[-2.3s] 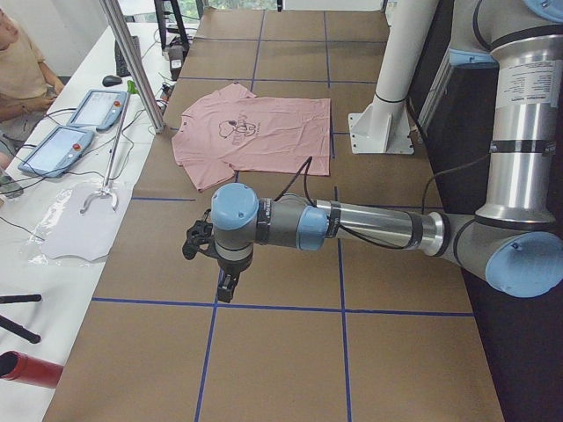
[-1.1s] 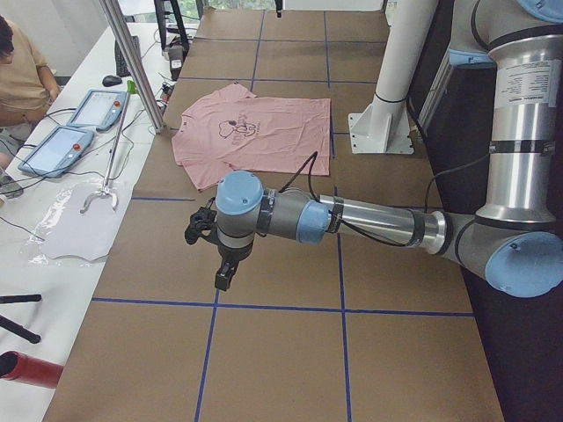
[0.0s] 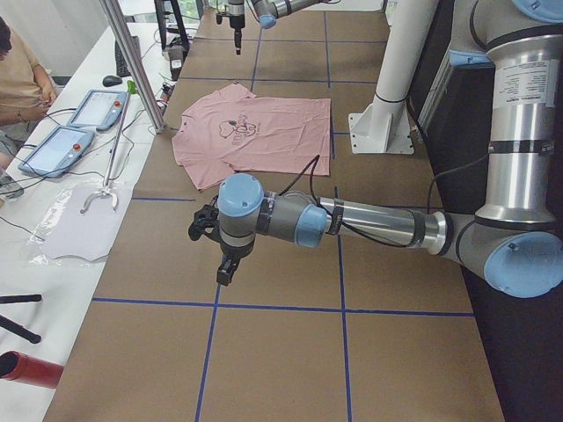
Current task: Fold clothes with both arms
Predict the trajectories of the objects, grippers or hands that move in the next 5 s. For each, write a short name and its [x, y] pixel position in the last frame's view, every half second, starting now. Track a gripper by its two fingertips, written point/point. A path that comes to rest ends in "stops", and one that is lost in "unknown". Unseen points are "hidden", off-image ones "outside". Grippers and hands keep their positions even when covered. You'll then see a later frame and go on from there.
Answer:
robot's left gripper: [227, 280]/[243, 251] [227, 278]/[243, 250] [227, 278]/[243, 250] [227, 277]/[243, 249] [227, 276]/[243, 248] [228, 273]/[243, 246] [225, 269]/[242, 242] [223, 253]/[238, 226] [219, 204]/[225, 181] [195, 195]/[202, 178] [194, 194]/[199, 183]
robot's right gripper: [237, 57]/[238, 51] [229, 78]/[232, 71] [229, 85]/[232, 78] [231, 86]/[234, 81] [232, 85]/[233, 85] [225, 91]/[225, 91] [220, 107]/[220, 106] [216, 114]/[221, 108] [225, 104]/[230, 97] [240, 93]/[244, 87] [241, 93]/[245, 87]

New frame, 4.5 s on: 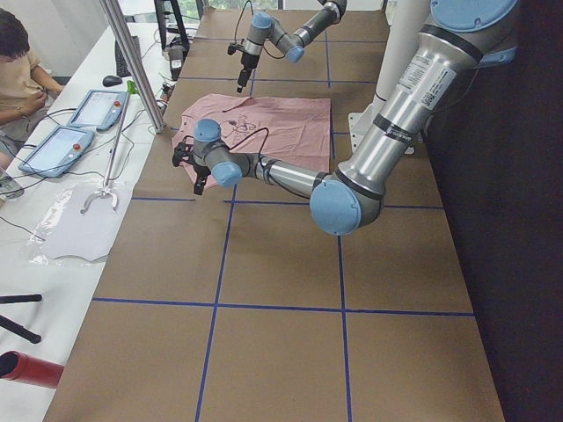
robot's left gripper: [195, 195]/[202, 178] [194, 194]/[199, 183] [198, 186]/[198, 185] [206, 157]/[206, 157] [201, 146]/[201, 146] [205, 143]/[206, 141] [230, 137]/[233, 122] [250, 143]/[252, 127] stops
robot's right gripper: [240, 93]/[244, 87] [241, 93]/[245, 87] [241, 93]/[245, 88] [241, 94]/[245, 88] [241, 94]/[246, 88] [242, 95]/[246, 89] [259, 100]/[266, 96] [299, 104]/[308, 99] [321, 102]/[329, 96] stops

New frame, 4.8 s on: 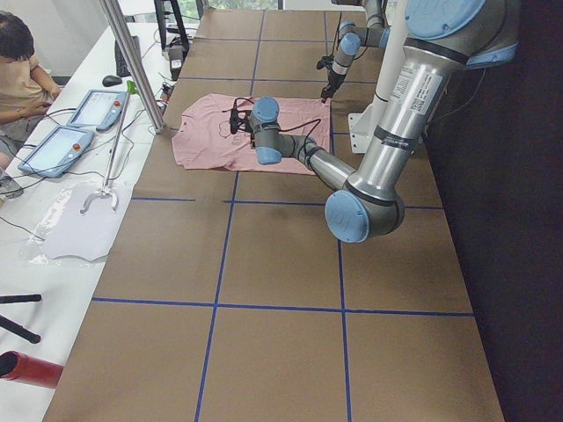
robot's left gripper: [252, 143]/[253, 126] [252, 143]/[253, 126] [252, 143]/[253, 126] [252, 142]/[253, 124] [278, 149]/[277, 131] [314, 169]/[309, 153] [322, 173]/[317, 159] [326, 177]/[321, 164] [325, 175]/[323, 169] [328, 166]/[328, 166] [344, 146]/[344, 146]
robot's right gripper: [323, 103]/[329, 98] [323, 104]/[329, 99] [324, 103]/[329, 99] [328, 102]/[328, 102] [328, 99]/[328, 99] [325, 98]/[325, 98] [324, 97]/[324, 97] [324, 97]/[324, 97] [324, 97]/[324, 97] [324, 95]/[324, 95] [329, 84]/[329, 84]

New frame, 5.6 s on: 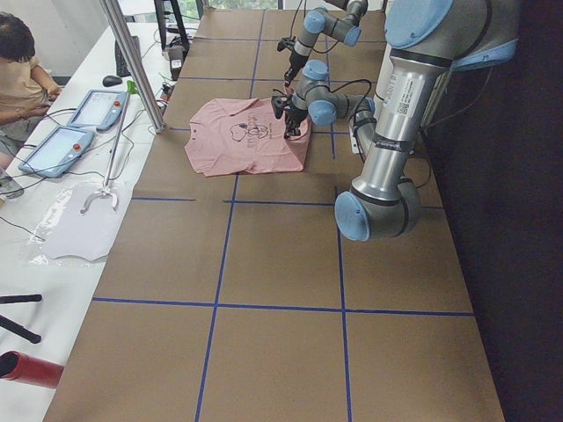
pink T-shirt: [248, 137] [236, 137] [232, 138] [230, 138] [229, 138] [228, 138] [228, 138] [228, 138] [229, 137] [230, 136] [254, 126]
robot's left gripper: [289, 137]/[289, 137] [232, 152]/[232, 152] [212, 163]/[212, 162] [206, 170]/[206, 170] [206, 169]/[206, 168] [208, 164]/[207, 158] stops
robot's right gripper: [288, 87]/[288, 87] [243, 92]/[243, 91] [221, 95]/[221, 94] [213, 95]/[213, 95] [211, 96]/[213, 95] [217, 98]/[225, 91] [255, 98]/[263, 92] [263, 100]/[268, 97] [266, 100]/[268, 99] [269, 96]/[269, 96] [286, 81]/[286, 81]

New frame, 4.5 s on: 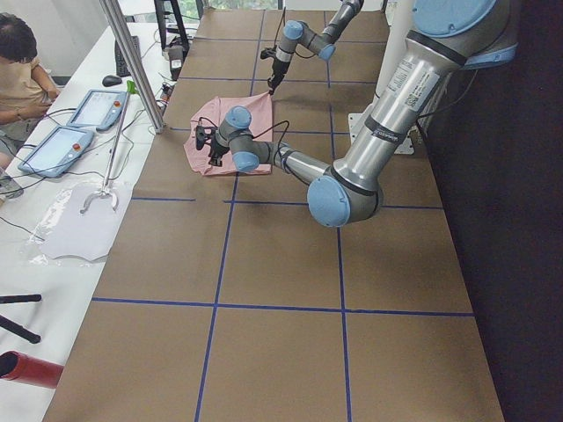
pink T-shirt: [230, 136] [254, 126] [278, 116] [292, 111] [299, 112] [305, 113] stops
robot's left gripper: [211, 164]/[211, 157] [211, 164]/[211, 157] [212, 161]/[211, 154] [214, 153]/[213, 147] [226, 144]/[225, 137] [256, 137]/[254, 129] [287, 148]/[283, 139] [298, 152]/[293, 144] [301, 154]/[297, 146] stops
robot's right gripper: [269, 96]/[269, 96] [286, 81]/[286, 81] [315, 73]/[315, 73] [360, 76]/[360, 76] [363, 85]/[367, 79] [308, 66]/[317, 64] [269, 54]/[278, 53] [261, 56]/[270, 55] stops

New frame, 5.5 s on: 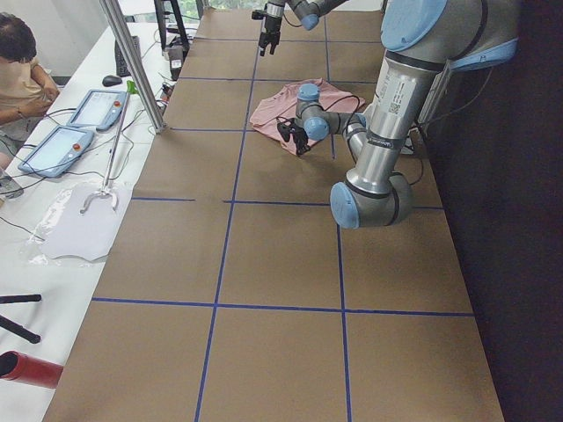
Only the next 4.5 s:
pink T-shirt: [305, 113] [296, 119] [271, 131] [265, 134] stops
robot's left gripper: [297, 153]/[297, 153] [260, 151]/[260, 151] [214, 147]/[214, 147] [204, 151]/[203, 144] [220, 147]/[219, 139] stops
robot's right gripper: [261, 57]/[270, 56] [261, 57]/[270, 55] [262, 57]/[270, 55] [267, 67]/[276, 65] [288, 97]/[297, 94] [305, 115]/[314, 111] [307, 120]/[315, 115] stops

